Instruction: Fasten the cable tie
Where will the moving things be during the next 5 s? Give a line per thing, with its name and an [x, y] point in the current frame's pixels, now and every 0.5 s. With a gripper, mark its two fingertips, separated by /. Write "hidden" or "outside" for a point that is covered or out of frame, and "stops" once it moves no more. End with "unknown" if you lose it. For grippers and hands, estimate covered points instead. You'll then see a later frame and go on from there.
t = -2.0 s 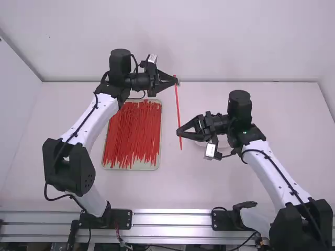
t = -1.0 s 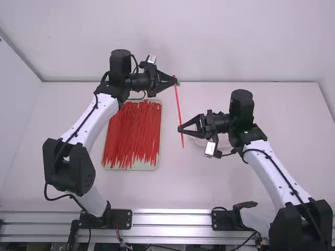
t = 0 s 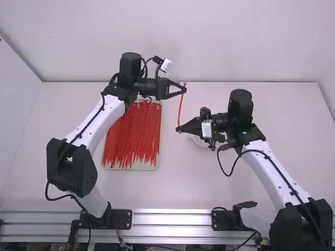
red cable tie: [180, 110] [180, 110] [180, 103] [180, 97] [179, 92] [178, 93] stops
robot's left gripper: [186, 90]/[186, 90] [186, 92]/[186, 92] [187, 83]/[187, 83] [180, 77]/[180, 77] [180, 75]/[180, 75] [180, 74]/[180, 74] [180, 83]/[180, 83] [180, 80]/[180, 80] [180, 80]/[180, 80] [180, 80]/[180, 80] [180, 83]/[180, 83]
robot's right gripper: [177, 129]/[177, 129] [177, 131]/[177, 131] [181, 110]/[181, 110] [182, 104]/[182, 104] [179, 100]/[179, 100] [174, 100]/[174, 100] [174, 100]/[174, 100] [172, 101]/[172, 101] [172, 99]/[172, 99] stops

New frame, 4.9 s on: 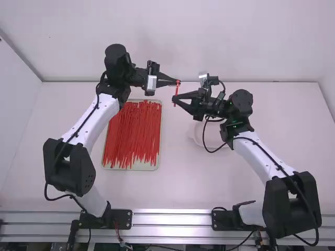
red cable tie: [176, 93] [178, 93] [178, 93] [179, 94] [180, 94] [180, 98] [181, 101] [183, 103] [185, 104] [186, 106] [185, 110]
robot's left gripper: [180, 82]/[180, 82] [180, 85]/[180, 85] [181, 88]/[181, 88] [183, 90]/[183, 90] [184, 92]/[184, 92] [183, 94]/[183, 94] [183, 96]/[183, 96] [185, 98]/[185, 98] [190, 101]/[190, 101] [190, 101]/[190, 101] [188, 109]/[188, 109]
robot's right gripper: [174, 97]/[174, 97] [177, 93]/[177, 93] [177, 93]/[177, 93] [177, 93]/[177, 93] [179, 93]/[179, 93] [182, 103]/[183, 96] [190, 99]/[191, 92] [186, 100]/[187, 90] [185, 94]/[186, 91] [185, 93]/[185, 93] [185, 95]/[185, 95]

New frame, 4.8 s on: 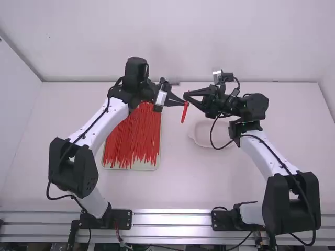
red cable tie: [185, 108] [184, 113] [183, 117] [183, 120] [187, 117] [189, 105] [189, 87] [193, 86] [196, 85] [204, 89] [212, 102]
robot's left gripper: [189, 105]/[189, 105] [186, 117]/[186, 117] [183, 131]/[183, 131] [181, 137]/[181, 137] [182, 135]/[182, 135] [186, 124]/[186, 124] [188, 109]/[188, 109] [188, 109]/[188, 109] [188, 98]/[188, 115] [183, 102]/[188, 119] [177, 106]/[184, 122]
robot's right gripper: [185, 94]/[185, 94] [185, 95]/[185, 95] [185, 95]/[185, 95] [185, 96]/[185, 96] [188, 95]/[192, 81] [203, 92]/[209, 84] [182, 106]/[186, 92] [183, 99]/[183, 97] [184, 98]/[184, 98] [201, 97]/[201, 97] [210, 108]/[210, 108]

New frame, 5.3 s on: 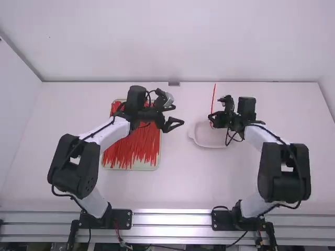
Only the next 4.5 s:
red cable tie: [213, 109] [206, 120] [206, 123] [206, 127] stops
robot's left gripper: [176, 107]/[183, 122] [172, 107]/[180, 121] [170, 110]/[179, 123] [159, 109]/[171, 123] [153, 111]/[167, 124] [134, 108]/[150, 116] [112, 115]/[124, 117] [110, 138]/[113, 138] [113, 150]/[113, 150] [110, 145]/[110, 145]
robot's right gripper: [209, 116]/[209, 116] [203, 123]/[206, 123] [200, 123]/[216, 124] [203, 122]/[221, 122] [199, 129]/[219, 127] [218, 124]/[237, 122] [236, 125]/[248, 126] [237, 144]/[241, 144] [239, 147]/[239, 147] [242, 143]/[242, 143]

